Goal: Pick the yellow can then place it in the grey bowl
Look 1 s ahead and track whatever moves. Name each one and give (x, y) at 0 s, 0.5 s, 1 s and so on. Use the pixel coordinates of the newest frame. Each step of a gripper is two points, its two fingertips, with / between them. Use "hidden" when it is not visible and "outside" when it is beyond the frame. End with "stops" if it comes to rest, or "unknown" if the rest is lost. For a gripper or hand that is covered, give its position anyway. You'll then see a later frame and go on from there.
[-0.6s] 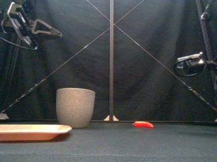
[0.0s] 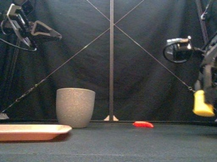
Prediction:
yellow can: (203, 103) (129, 56) (92, 70)
right gripper: (209, 103)/(196, 98) (127, 54)/(132, 59) (88, 68)/(94, 72)

